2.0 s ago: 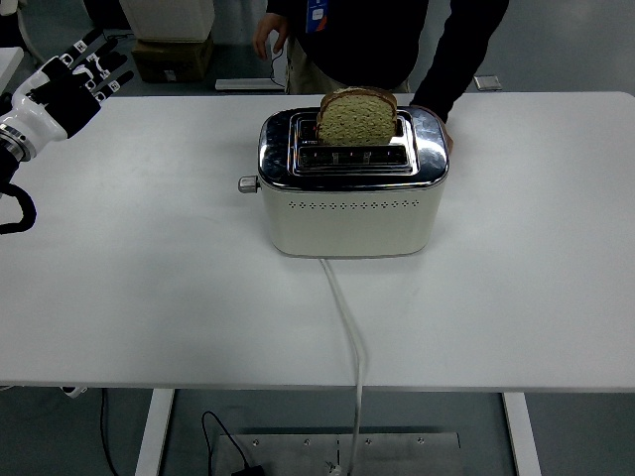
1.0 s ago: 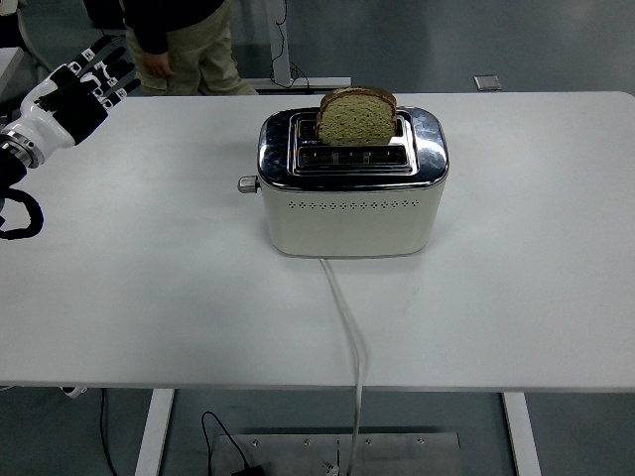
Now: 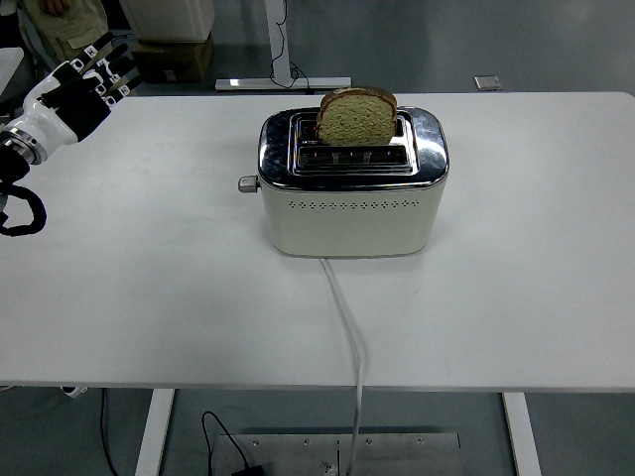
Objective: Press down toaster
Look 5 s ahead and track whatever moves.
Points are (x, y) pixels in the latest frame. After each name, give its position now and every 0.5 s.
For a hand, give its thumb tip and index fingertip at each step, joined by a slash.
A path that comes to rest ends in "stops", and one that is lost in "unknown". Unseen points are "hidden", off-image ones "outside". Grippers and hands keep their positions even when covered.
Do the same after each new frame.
black and white robot hand: (98, 81)/(112, 34) (119, 37)/(127, 0) (178, 53)/(169, 7) (171, 137)/(204, 52) (146, 203)/(189, 126) (155, 216)/(201, 141) (178, 236)/(228, 165) (180, 242)/(230, 172) (186, 245)/(236, 176) (190, 250)/(239, 183) (189, 254)/(238, 186)
human hand on the right: (68, 5)/(61, 13) (77, 4)/(70, 12) outside (85, 22)/(77, 32) (87, 43)/(77, 54) (46, 47)/(38, 60) outside outside outside outside outside

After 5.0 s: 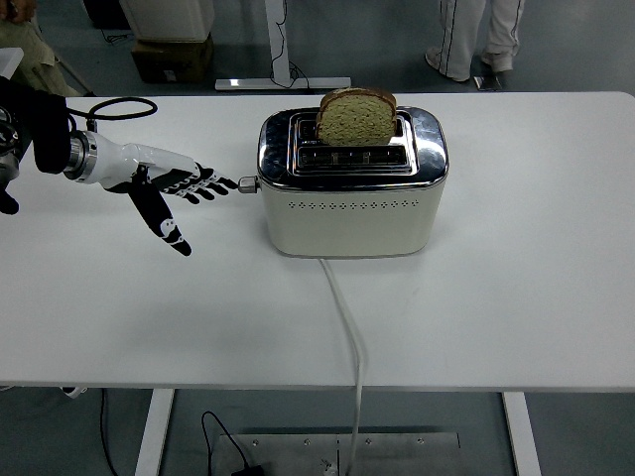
slice of bread: (357, 122) (357, 122) (357, 122) (357, 123) (357, 129) (357, 138) (356, 147) (354, 139) (351, 123) stops
silver toaster lever: (248, 184) (248, 184) (248, 184) (248, 186) (249, 191) (251, 199) (254, 208) (252, 201) (248, 185) stops
black and white robot hand: (189, 254)/(238, 186) (189, 262)/(236, 195) (191, 253)/(238, 187) (196, 251)/(244, 185) (201, 253)/(248, 189) (206, 261)/(251, 197) (213, 271)/(254, 206) (199, 273)/(237, 208) (161, 226)/(191, 158) (134, 140)/(152, 71) (121, 90)/(135, 30)
human hand on the left: (32, 12)/(24, 23) (27, 18)/(20, 32) (44, 19)/(34, 32) (43, 22)/(33, 35) (41, 24)/(31, 37) (29, 32)/(26, 43) outside outside outside outside (98, 80)/(103, 92)

